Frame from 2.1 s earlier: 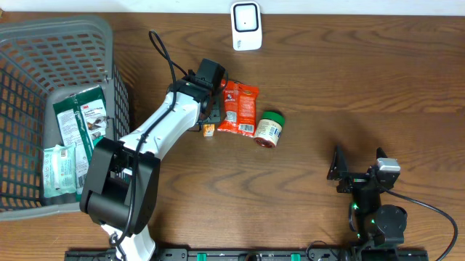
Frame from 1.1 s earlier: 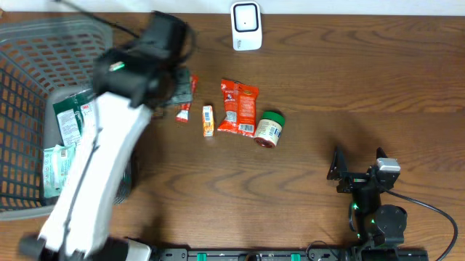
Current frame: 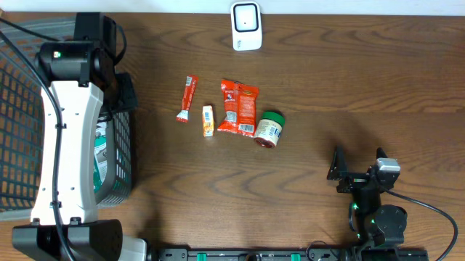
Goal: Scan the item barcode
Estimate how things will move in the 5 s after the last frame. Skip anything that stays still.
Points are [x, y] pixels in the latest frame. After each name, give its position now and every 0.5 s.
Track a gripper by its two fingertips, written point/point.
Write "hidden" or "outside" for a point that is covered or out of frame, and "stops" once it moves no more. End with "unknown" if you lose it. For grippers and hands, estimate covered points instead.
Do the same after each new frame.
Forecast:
grey plastic basket: [60, 116] [58, 107] [57, 97] [50, 89] [46, 85] stops
light teal wipes packet: hidden hidden [57, 157] [43, 143] [34, 135] [32, 133] stops
green 3M gloves package: [86, 141] [84, 134] [81, 128] hidden hidden hidden hidden hidden hidden [61, 106] [61, 106]
robot's left gripper: [104, 109]/[121, 105] [106, 96]/[110, 95] [99, 80]/[103, 80] [87, 69]/[91, 70] [73, 66]/[77, 67] [77, 66]/[81, 67] [63, 57]/[98, 64] outside/[35, 44] outside/[28, 83] [7, 120]/[44, 107] [33, 134]/[64, 121]

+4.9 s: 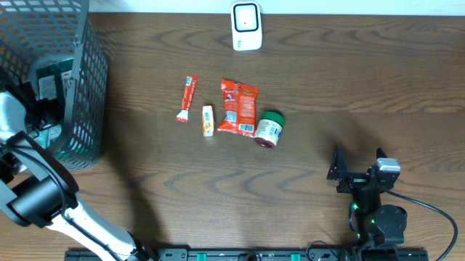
light teal wipes packet: [33, 130] [33, 130] [33, 130] [33, 130] [29, 116] [16, 69] [49, 67] [137, 117] [170, 134] [177, 136] [179, 137]
robot's left gripper: [31, 133]/[62, 120] [33, 135]/[54, 127] [33, 135]/[53, 127] [38, 134]/[43, 132] [25, 118]/[27, 117] outside [90, 94]/[92, 93] [165, 124]/[167, 124] [162, 130]/[185, 123] [172, 120]/[173, 120] [173, 143]/[176, 142]

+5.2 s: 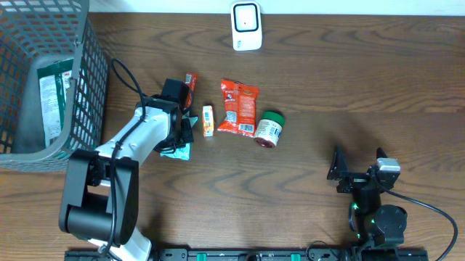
robot's left gripper: [174, 145]/[176, 144] [178, 117]/[180, 116] [181, 126]/[184, 126] [178, 126]/[180, 126] [177, 142]/[182, 141] [143, 115]/[172, 107] stops

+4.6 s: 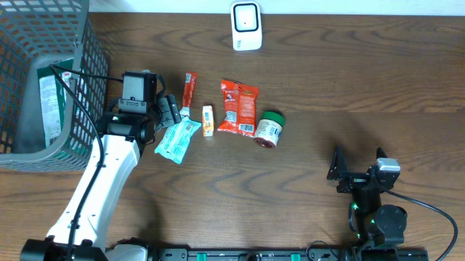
robot's left gripper: [140, 115]/[170, 107] [140, 115]/[170, 107] [138, 114]/[172, 104] [140, 107]/[142, 106] [92, 128]/[93, 127] [88, 122]/[89, 121] outside [4, 109]/[24, 93] [40, 122]/[59, 109] [46, 129]/[66, 116] [46, 133]/[69, 118]

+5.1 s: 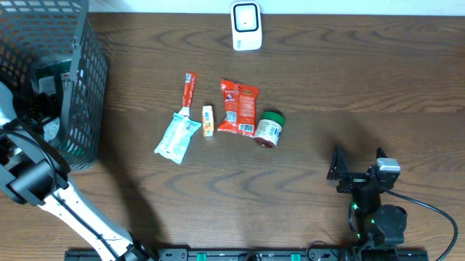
green 3M gloves package: [61, 106] [61, 106] [60, 107] [58, 107] [82, 94] [114, 78] [145, 63] [195, 68] [230, 76] [258, 83] [262, 86]
robot's left gripper: [46, 133]/[69, 118] [43, 133]/[67, 118] [45, 140]/[69, 125] [61, 130]/[62, 129] outside [6, 72]/[7, 71] [130, 83]/[131, 82] [186, 89]/[187, 89] [216, 93]/[218, 92] [237, 99]/[239, 98] [245, 102]/[246, 101]
robot's right gripper: [338, 146]/[375, 148] [338, 146]/[375, 148] [338, 146]/[375, 148] [338, 146]/[375, 148] [338, 146]/[375, 148] [338, 146]/[375, 148] [336, 144]/[374, 143] [328, 135]/[365, 125] [298, 101]/[318, 94] [267, 104]/[276, 97] [258, 96]/[272, 88]

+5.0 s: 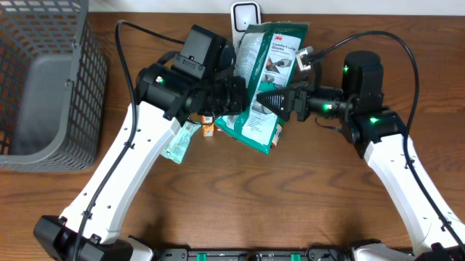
green 3M gloves package: [262, 86] [267, 79] [318, 88] [333, 114] [321, 118] [316, 113] [311, 115] stops
robot's left gripper: [245, 102]/[246, 101] [237, 93]/[256, 93] [194, 79]/[223, 79] [161, 83]/[190, 78] [154, 82]/[183, 76] [155, 79]/[184, 74] [130, 81]/[158, 72] [111, 87]/[144, 73] stops
robot's right gripper: [258, 96]/[272, 88] [267, 89]/[267, 89] [316, 97]/[316, 97] [333, 125]/[333, 125] [327, 128]/[327, 128] [317, 110]/[334, 110] [307, 97]/[333, 100] [279, 98]/[310, 107] [263, 104]/[294, 115] [260, 120]/[287, 131] [258, 120]/[281, 130]

